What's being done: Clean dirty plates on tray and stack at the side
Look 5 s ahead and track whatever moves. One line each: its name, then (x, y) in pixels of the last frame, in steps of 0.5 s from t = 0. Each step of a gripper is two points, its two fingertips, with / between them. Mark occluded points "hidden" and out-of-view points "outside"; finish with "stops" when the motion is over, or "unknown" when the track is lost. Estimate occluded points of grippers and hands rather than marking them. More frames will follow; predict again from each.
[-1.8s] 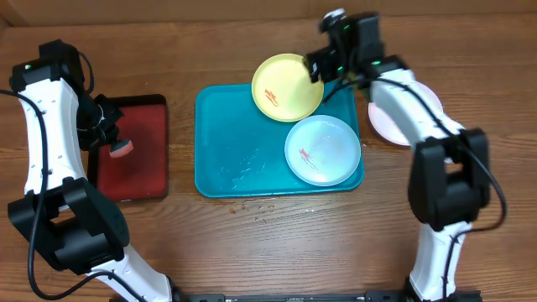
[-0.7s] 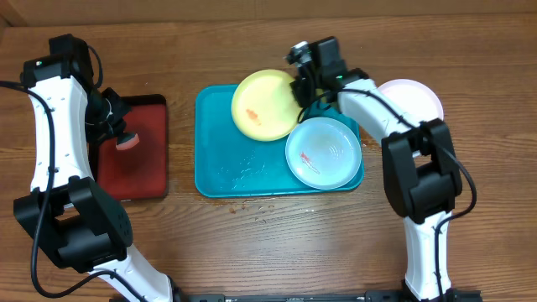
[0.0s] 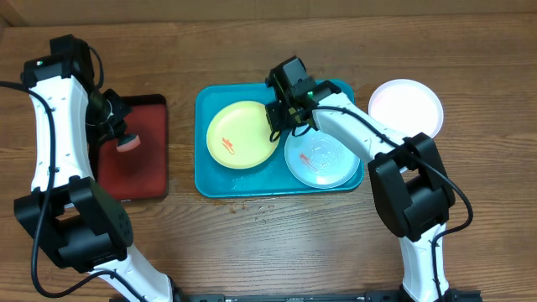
yellow plate: (243, 134) (231, 146) stops
pink and dark sponge: (125, 138) (128, 132) (132, 142) (136, 152) stops
robot's left gripper: (120, 134)/(120, 134) (122, 129)/(122, 128) (128, 139)/(132, 136) (111, 157)/(133, 137) (107, 161)/(137, 135) (104, 159)/(134, 133) (116, 154)/(134, 137) (130, 143)/(132, 141) (125, 177)/(154, 151) (139, 167)/(146, 161) (116, 172)/(146, 149)
robot's right gripper: (277, 120)/(277, 120) (266, 133)/(267, 133) (255, 138)/(278, 132) (254, 138)/(278, 132) (250, 138)/(280, 130) stops

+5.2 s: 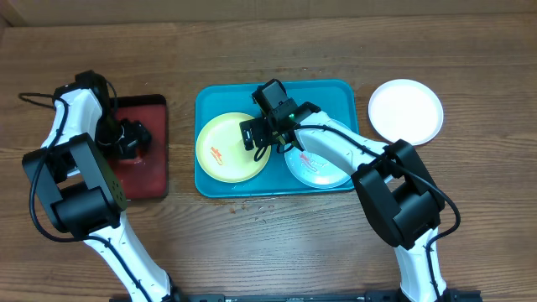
pink and dark sponge: (134, 151) (131, 155) (106, 122) (129, 138) (149, 114) (207, 119) (238, 138) (243, 140) (242, 140) (242, 141) (238, 143)
robot's left gripper: (110, 167)/(143, 146) (124, 159)/(125, 158) (105, 127)/(105, 127) (126, 142)/(127, 142) (138, 116)/(139, 116) (209, 121)/(209, 121) (237, 142)/(247, 139) (225, 140)/(241, 134) (233, 137)/(247, 132) (237, 135)/(246, 132) (238, 138)/(238, 138)
robot's right gripper: (249, 138)/(281, 130) (249, 138)/(281, 130) (249, 138)/(281, 130) (252, 138)/(283, 130) (270, 135)/(270, 135) (274, 134)/(274, 134) stops

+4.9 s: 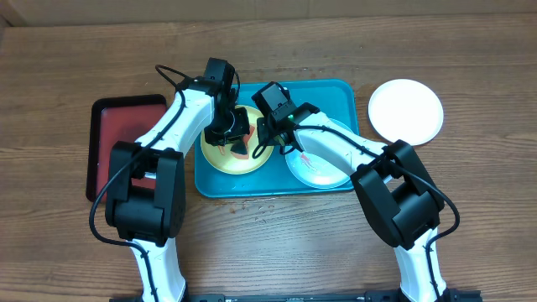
pink and dark sponge: (242, 142) (216, 144) (225, 129) (222, 129) (219, 128) (221, 127) (224, 126) (227, 125) (224, 144) (198, 124) (162, 138)
robot's left gripper: (240, 137)/(240, 137) (207, 137)/(207, 137) (228, 121)/(228, 121) (230, 140)/(230, 140) (207, 124)/(208, 124) (249, 128)/(249, 128) (208, 141)/(208, 141) (231, 116)/(233, 116) (219, 143)/(219, 143) (190, 115)/(191, 115) (123, 121)/(123, 120)

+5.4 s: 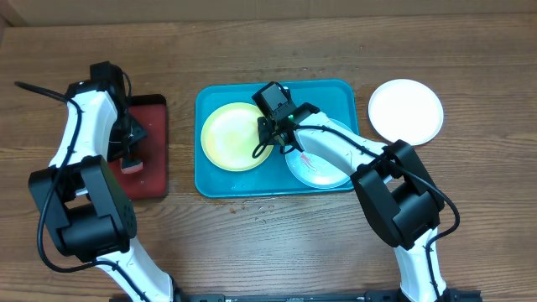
yellow plate: (237, 137) (237, 137) (234, 126) (252, 86) (270, 85) (288, 94) (351, 85) (401, 98) (408, 112) stops
robot's left gripper: (122, 153)/(123, 153) (120, 147)/(127, 142) (101, 142)/(136, 116) stops
robot's right gripper: (276, 132)/(277, 132) (276, 131)/(276, 131) (269, 116)/(269, 116) (271, 70)/(271, 69) (282, 54)/(282, 54) (299, 68)/(299, 68) (385, 75)/(385, 75) (456, 120)/(457, 120) (421, 114)/(441, 124) (349, 126)/(370, 123) (338, 135)/(357, 126)

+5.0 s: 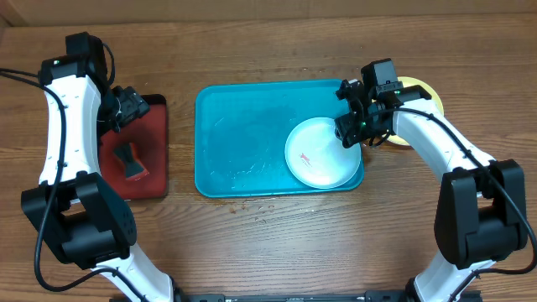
light blue plate: (322, 153) (312, 154) (301, 154) (297, 154) (297, 154) (297, 154) (297, 154) (297, 154) (297, 154) (291, 148) (282, 138)
robot's right gripper: (338, 135)/(357, 126) (333, 135)/(351, 127) (315, 147)/(334, 140) (308, 139)/(343, 145) (341, 145)/(374, 166) (343, 151)/(370, 177) (326, 149)/(353, 171) (319, 158)/(340, 175) (319, 166)/(332, 177) (315, 152)/(322, 156) (315, 138)/(327, 142)

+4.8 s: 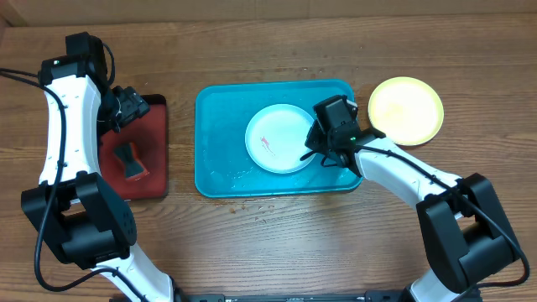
robot's left gripper: (102, 142)/(137, 116) (105, 141)/(139, 115) (115, 140)/(148, 113) (116, 139)/(149, 112) (123, 134)/(138, 121) (105, 178)/(131, 152) (123, 172)/(142, 155) (135, 175)/(135, 175) (113, 169)/(142, 145) (116, 167)/(139, 150) (126, 173)/(138, 164)
robot's right gripper: (316, 134)/(323, 137) (316, 145)/(329, 150) (316, 146)/(329, 151) (314, 145)/(322, 147) (312, 140)/(322, 143) (318, 139)/(326, 142) stops

